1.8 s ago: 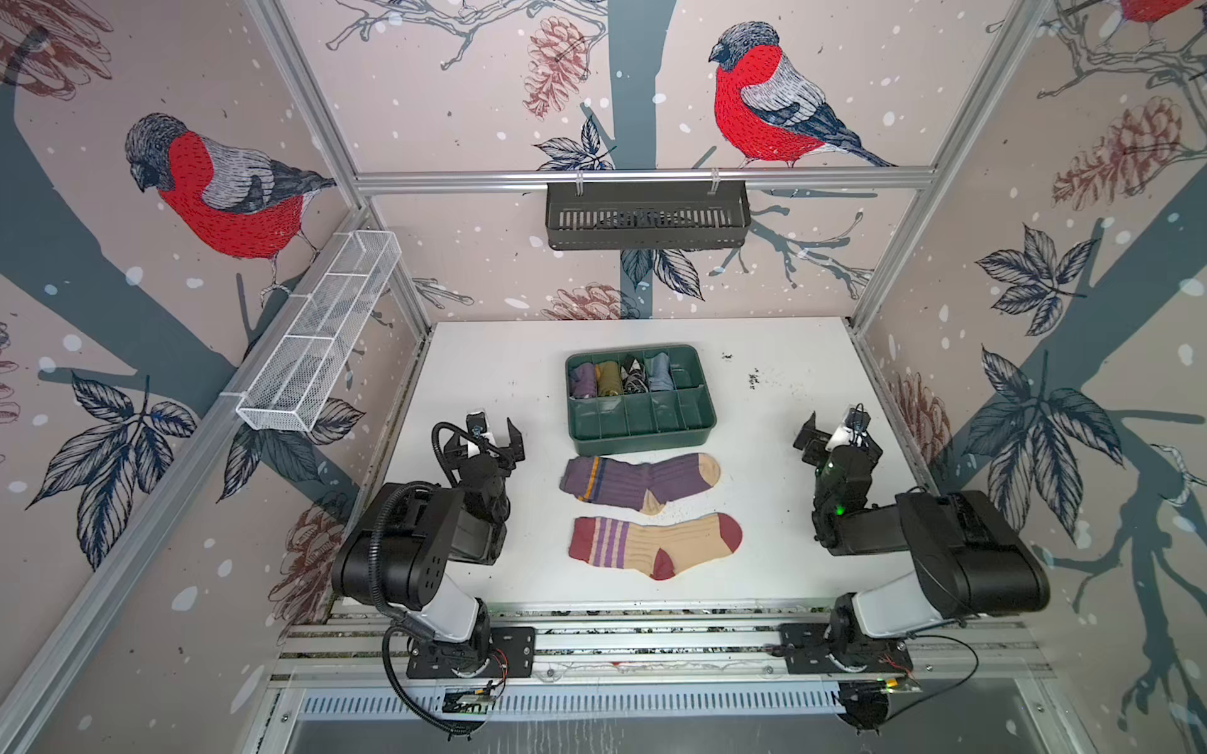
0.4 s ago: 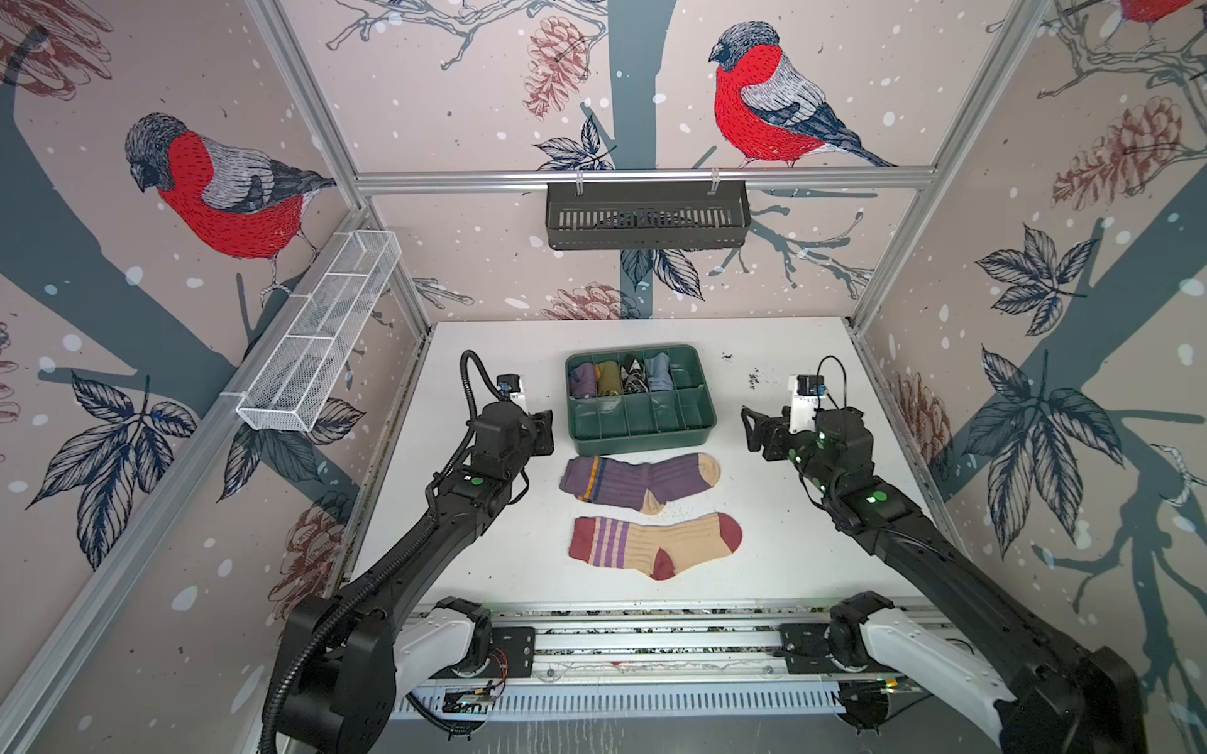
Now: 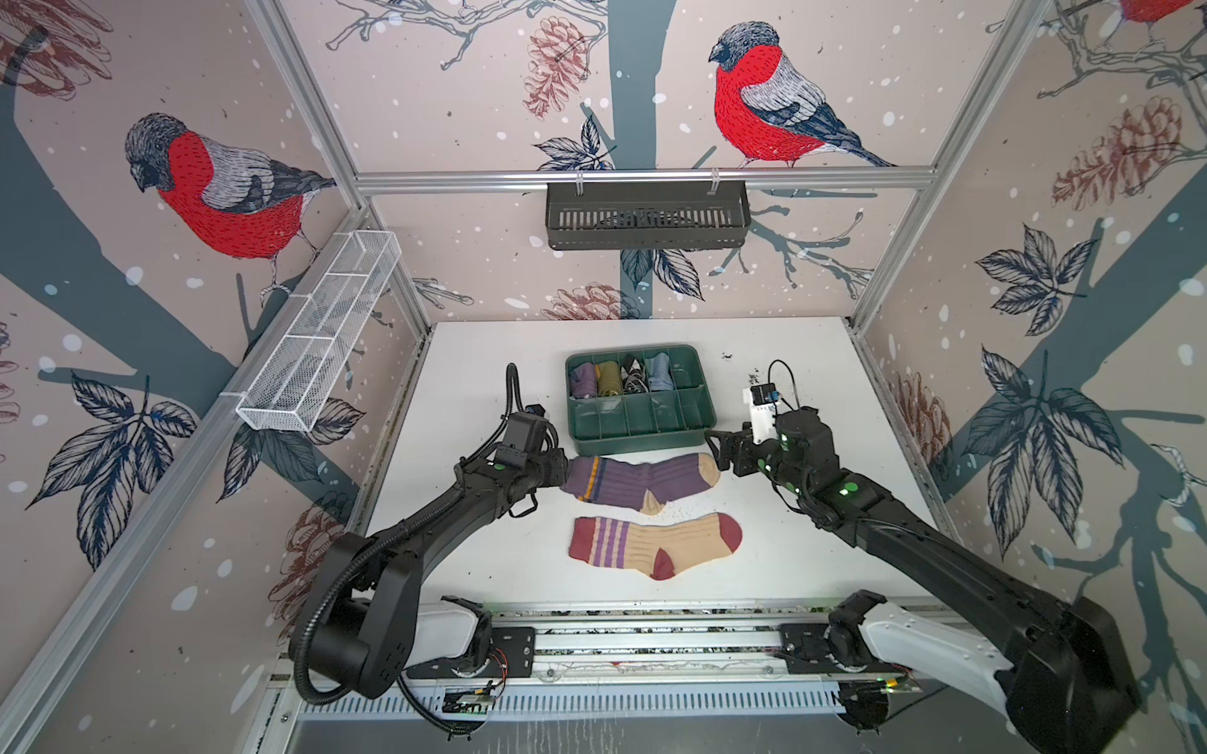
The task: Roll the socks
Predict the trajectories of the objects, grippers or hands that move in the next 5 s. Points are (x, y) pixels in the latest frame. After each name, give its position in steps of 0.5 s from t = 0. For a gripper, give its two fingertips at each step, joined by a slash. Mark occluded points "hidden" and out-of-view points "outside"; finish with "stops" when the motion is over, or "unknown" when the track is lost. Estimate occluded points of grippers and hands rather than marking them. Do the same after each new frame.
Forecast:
robot's left gripper: (548, 464)/(565, 462) (551, 478)/(569, 476) (551, 478)/(568, 477) (559, 480)/(571, 479) (567, 479)/(571, 479) (577, 475)/(579, 475) (560, 475)/(575, 476) (563, 483)/(572, 483) (572, 482)/(572, 482) (581, 478)/(581, 478) (599, 470)/(599, 470)
robot's right gripper: (707, 435)/(740, 427) (691, 439)/(724, 430) (680, 445)/(713, 434) (670, 451)/(701, 440) (664, 461)/(682, 454) (650, 472)/(653, 471) (639, 476)/(644, 474) (639, 479)/(643, 477) stops

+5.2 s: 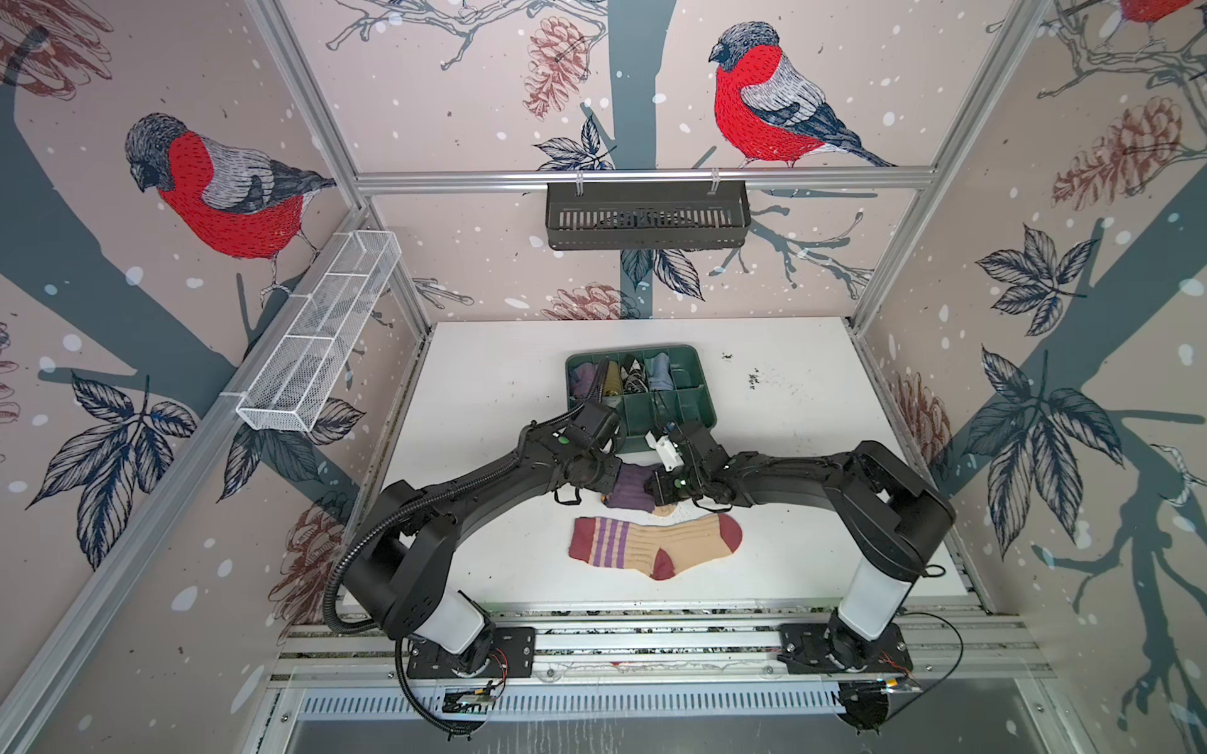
robot's left gripper: (604, 474)/(604, 474) (621, 473)/(621, 473) (638, 481)/(638, 481) (644, 493)/(644, 493) (645, 490)/(655, 494) (624, 468)/(634, 471) (604, 483)/(618, 485) (606, 487)/(622, 489) (610, 488)/(626, 490) (619, 485)/(630, 486) (626, 487)/(627, 487)

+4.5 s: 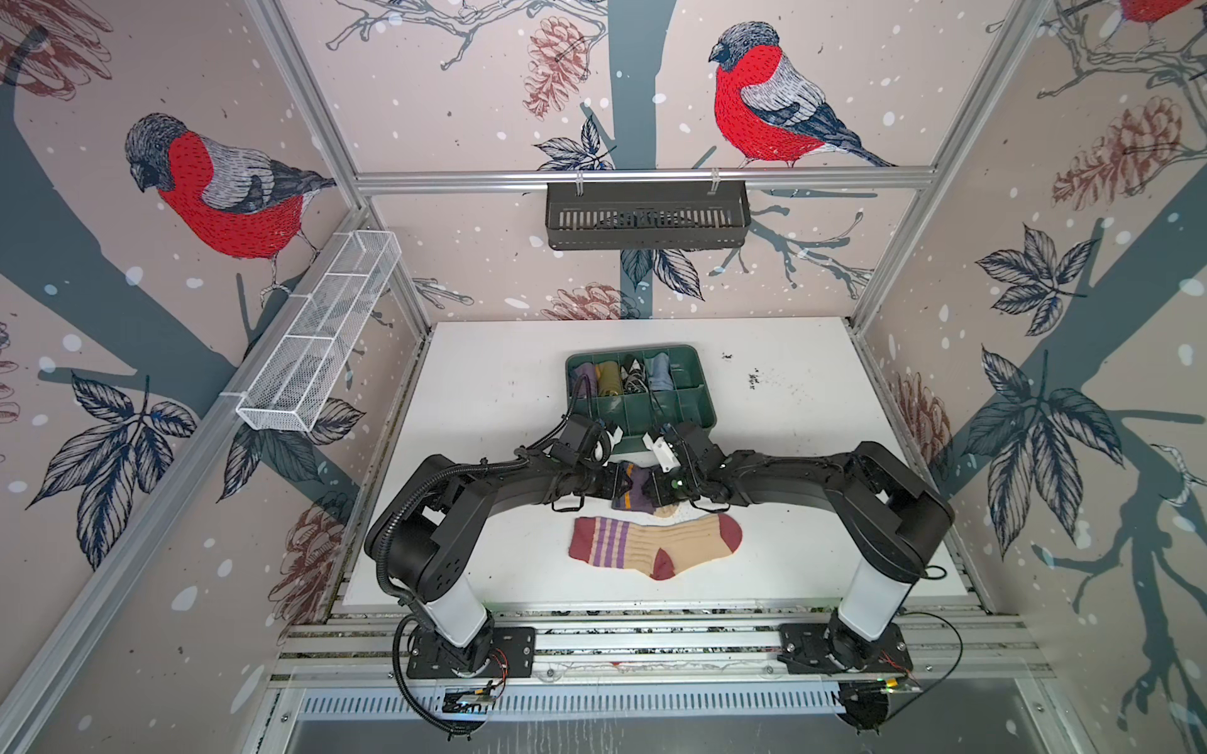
robot's left gripper: (620, 485)/(631, 486) (625, 487)/(626, 487) (613, 484)/(614, 485) (620, 475)/(620, 475) (623, 471)/(624, 471) (626, 472)/(626, 472) (630, 472)/(638, 475) (640, 474)/(648, 477) (595, 480)/(610, 483) stops
robot's right gripper: (643, 489)/(644, 489) (644, 488)/(645, 488) (662, 475)/(665, 475) (656, 490)/(658, 489) (650, 486)/(651, 486) (646, 483)/(647, 483) stops

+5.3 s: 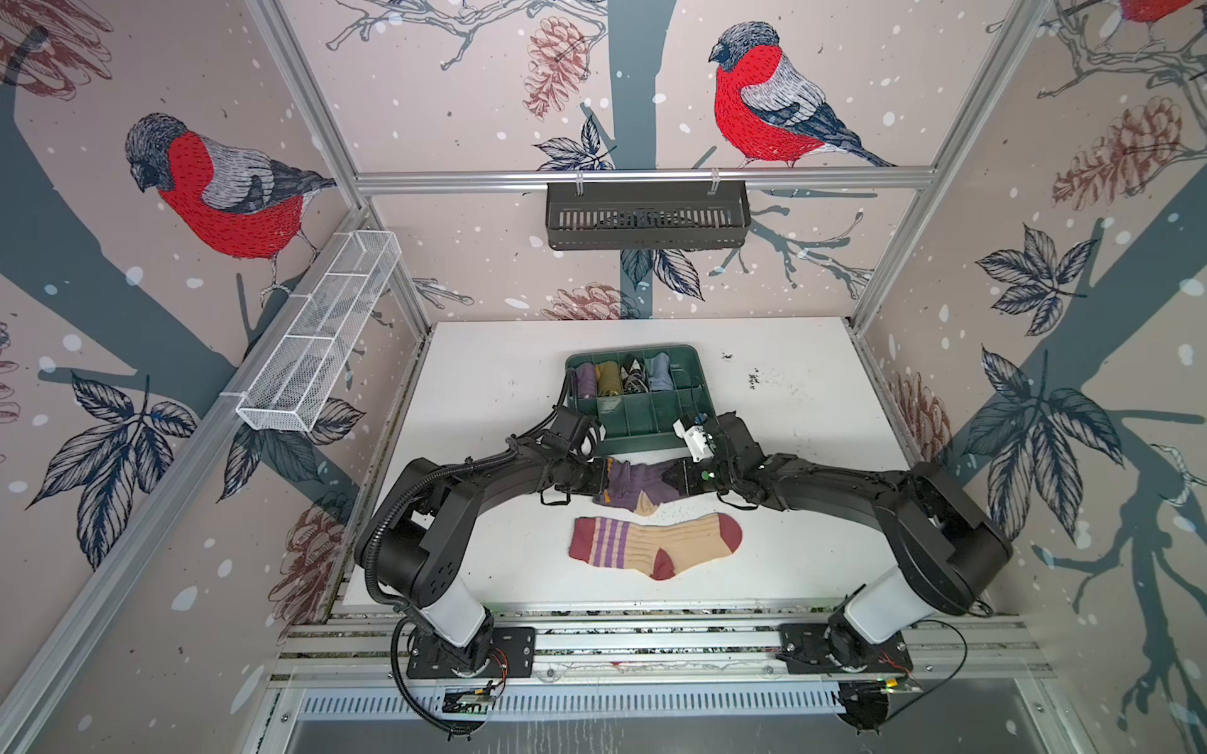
robot's left gripper: (604, 484)/(607, 484) (608, 473)/(611, 474) (615, 466)/(617, 467) (620, 469)/(623, 470) (627, 471)/(632, 473) (646, 469)/(650, 470) (651, 477)/(654, 478) (654, 480)/(656, 481) (658, 481)/(659, 481) (664, 483)/(664, 483) (667, 490)/(667, 490)
robot's right gripper: (662, 476)/(665, 476) (665, 485)/(666, 485) (656, 480)/(657, 480) (643, 477)/(644, 477) (639, 477)/(639, 477) (641, 477)/(642, 477) (653, 480)/(653, 480) (660, 481)/(662, 481) stops

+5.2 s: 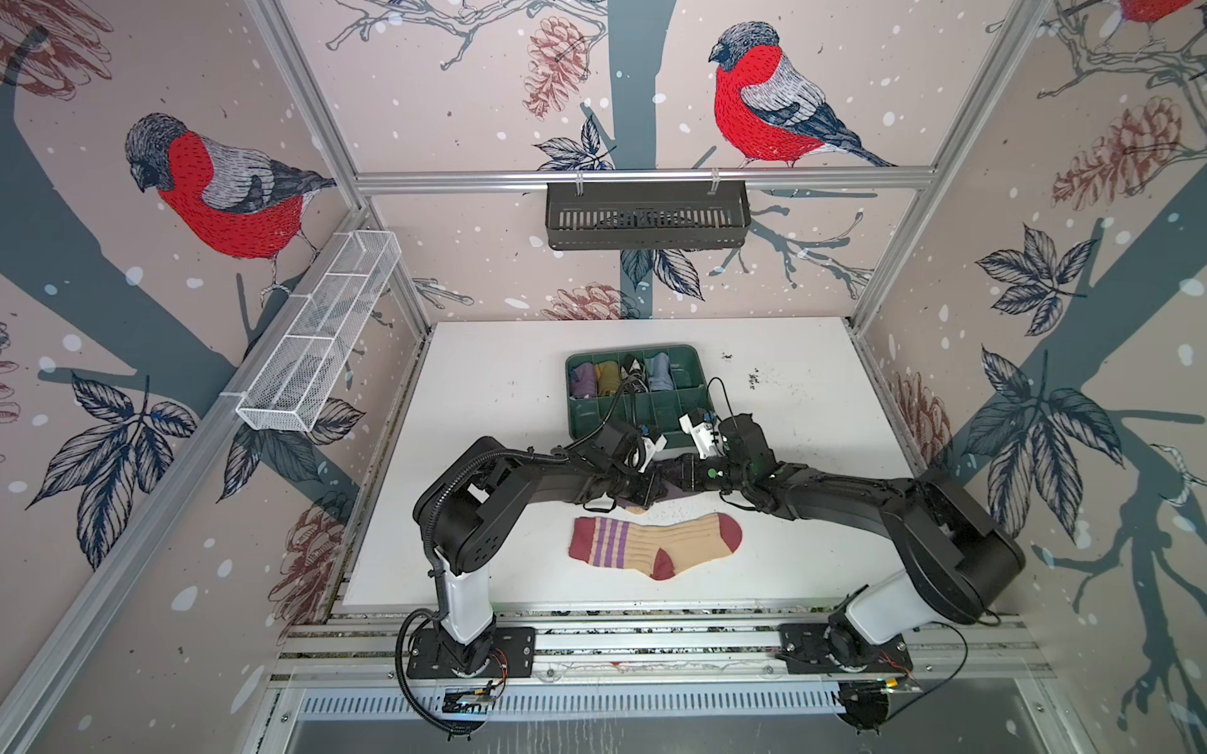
robot's left gripper: (666, 494)/(666, 494) (666, 494)/(666, 494) (667, 478)/(670, 479) (607, 420)/(614, 421) (547, 436)/(558, 435) (556, 436)/(567, 436) (567, 445)/(579, 446) (586, 455)/(596, 455) (607, 457)/(615, 458) (623, 457)/(631, 458) (628, 456)/(635, 458)
robot's right gripper: (660, 471)/(663, 471) (661, 466)/(663, 467) (660, 464)/(663, 464) (634, 467)/(650, 465) (610, 472)/(632, 468) (620, 474)/(630, 472) (651, 476)/(652, 476) (650, 476)/(651, 476) (648, 469)/(648, 470) (660, 474)/(661, 474) (649, 472)/(649, 473)

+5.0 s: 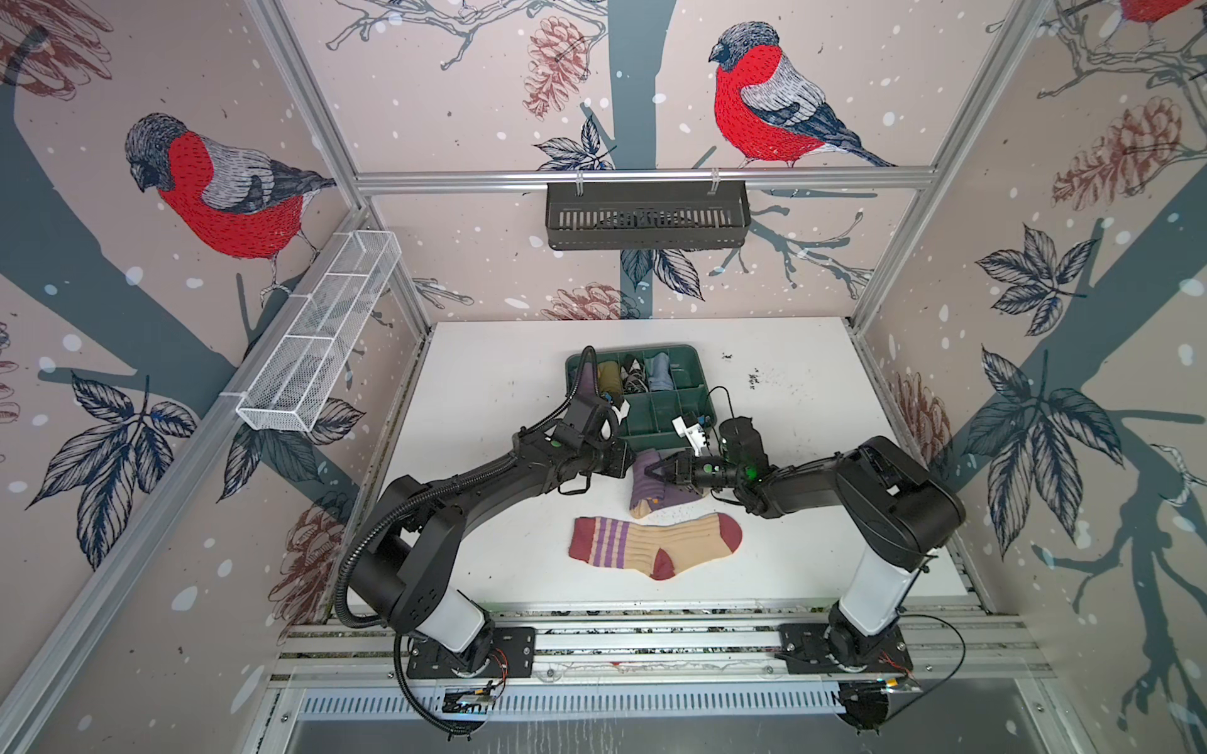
robot's left gripper: (628, 456)/(635, 458) (629, 461)/(636, 462) (640, 470)/(646, 472) (648, 480)/(652, 482) stops
robot's right gripper: (649, 472)/(649, 473) (650, 473)/(651, 473) (655, 467)/(658, 468) (656, 468)/(660, 469) (657, 473)/(662, 474) (662, 473)/(674, 475) (677, 457)/(686, 458) (668, 443)/(676, 443) (654, 432)/(661, 433) (678, 443)/(683, 443) (670, 469)/(674, 469)

